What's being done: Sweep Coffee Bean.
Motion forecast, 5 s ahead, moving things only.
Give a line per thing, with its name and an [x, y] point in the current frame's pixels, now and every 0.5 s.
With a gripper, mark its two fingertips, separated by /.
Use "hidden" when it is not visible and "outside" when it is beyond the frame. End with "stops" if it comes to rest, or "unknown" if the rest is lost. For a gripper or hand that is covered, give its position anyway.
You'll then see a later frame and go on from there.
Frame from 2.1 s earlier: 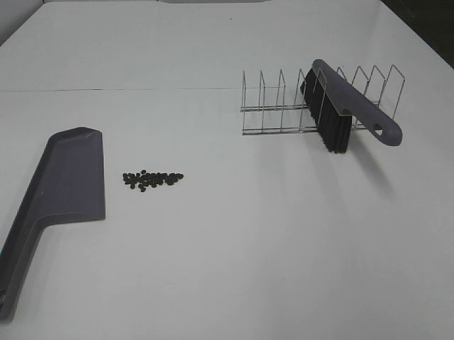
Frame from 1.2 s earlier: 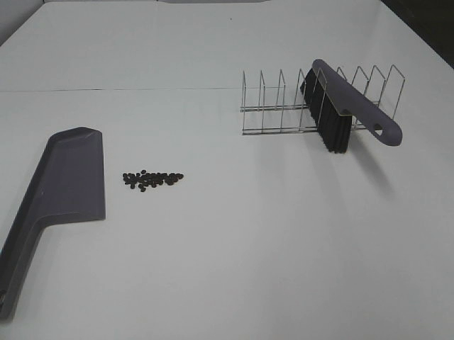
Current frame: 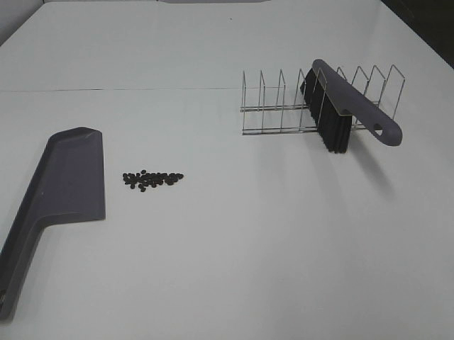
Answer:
left gripper: outside outside outside outside outside outside [0, 190]/[31, 195] [0, 221]/[55, 226] [0, 245]/[55, 250] [11, 241]/[71, 245] [25, 239]/[56, 242]

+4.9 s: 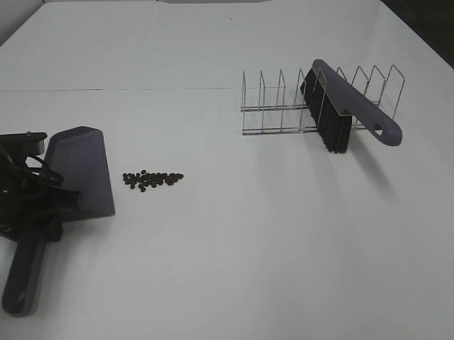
grey plastic dustpan: [61, 200] [65, 200] [48, 208] [47, 187] [33, 152] [32, 154] [33, 155] stops
left gripper: [26, 239]/[57, 242] [25, 238]/[53, 242] [0, 243]/[24, 247] [0, 223]/[26, 227] [0, 195]/[8, 199] [0, 197]/[8, 201] [0, 198]/[9, 201] stops
right gripper: outside outside outside outside outside [371, 26]/[434, 16] [345, 57]/[401, 45] [335, 86]/[386, 73] [326, 98]/[374, 87] [320, 108]/[362, 99] [323, 111]/[353, 104]

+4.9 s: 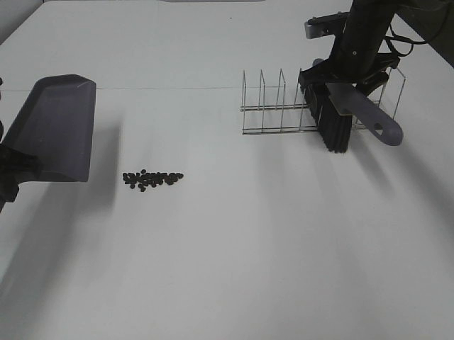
grey plastic dustpan: [35, 157] [35, 157] [35, 158] [35, 158] [35, 159] [34, 160] [30, 164] [40, 180] [62, 203] [61, 205] [59, 207]
grey hand brush with black bristles: [344, 108] [344, 107] [353, 86] [382, 31] [410, 41] [413, 97] [404, 126] [395, 139] [388, 132] [356, 143] [278, 152]
left gripper: [0, 199]/[12, 203] [0, 199]/[12, 203] [0, 199]/[13, 203] [0, 199]/[13, 203] [0, 199]/[13, 203] [0, 199]/[11, 202] [0, 197]/[5, 201] [3, 209]/[13, 213] [9, 233]/[35, 238] [8, 238]/[34, 243] [6, 241]/[32, 246]
right gripper: [322, 110]/[354, 103] [328, 111]/[344, 106] [337, 94]/[354, 89] [364, 37]/[383, 32] [394, 50]/[418, 45] [400, 108]/[424, 103] [390, 139]/[414, 134] [381, 151]/[404, 147] [371, 143]/[394, 140] [336, 157]/[357, 152] [256, 164]/[274, 158]

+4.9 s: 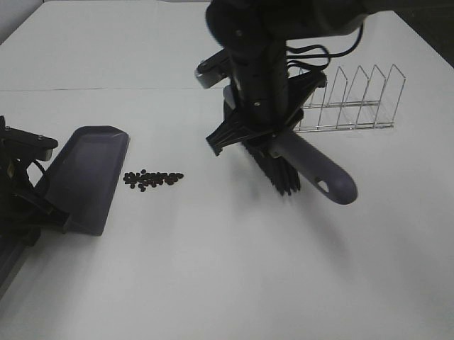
grey hand brush with black bristles: [285, 147] [235, 179] [189, 195] [152, 188] [114, 181] [104, 152] [130, 93] [203, 65] [316, 99] [386, 173] [380, 171]
pile of dark coffee beans: [151, 180] [149, 180] [148, 181] hidden hidden hidden [56, 214] stops
left gripper: [6, 241]/[32, 246] [6, 242]/[32, 247] [6, 243]/[32, 248] [6, 246]/[32, 251] [6, 249]/[33, 254] [7, 251]/[33, 256] [8, 252]/[34, 257] stops
right gripper: [263, 160]/[281, 154] [213, 188]/[231, 181] [168, 201]/[187, 194] [132, 194]/[152, 187] [96, 187]/[117, 180] [87, 162]/[109, 155] [114, 106]/[137, 99] [179, 70]/[203, 63] [289, 105]/[313, 99] [368, 184]/[390, 179] [360, 177]/[380, 174]

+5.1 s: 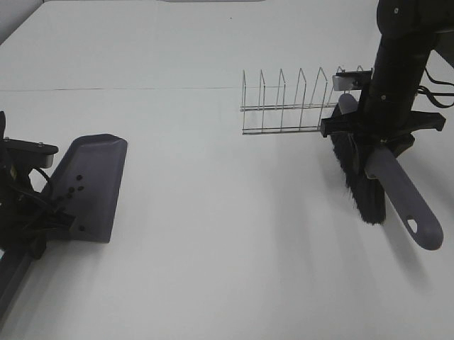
grey plastic dustpan: [63, 213] [63, 213] [60, 217] [61, 218] [61, 218] [62, 218] [69, 203] [83, 179] [94, 172] [103, 174] [105, 179]
grey hand brush with black bristles: [379, 170] [354, 138] [345, 113] [343, 113] [349, 118] [358, 126] stops
pile of dark coffee beans: [58, 215] [58, 215] [55, 218] [55, 219] [55, 220] [55, 219] [63, 203] [79, 178] [90, 171] [99, 173] [101, 178]
left gripper: [11, 254]/[38, 259] [10, 255]/[37, 260] [6, 260]/[33, 265] [7, 262]/[34, 267] [8, 262]/[35, 267] [10, 262]/[37, 266] [21, 246]/[49, 249] [39, 218]/[66, 221] [51, 210]/[78, 214] [57, 207]/[87, 210] [48, 201]/[92, 202]
right gripper: [358, 175]/[377, 172] [337, 143]/[355, 141] [331, 120]/[348, 118] [329, 119]/[347, 117] [329, 110]/[351, 107] [328, 88]/[363, 85] [326, 69]/[373, 66] outside outside outside outside

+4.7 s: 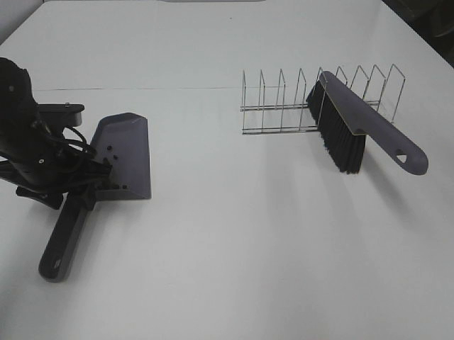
left gripper: [56, 209]/[91, 210] [40, 194]/[93, 196] [1, 169]/[70, 174] [0, 127]/[7, 132] outside outside outside outside outside outside outside

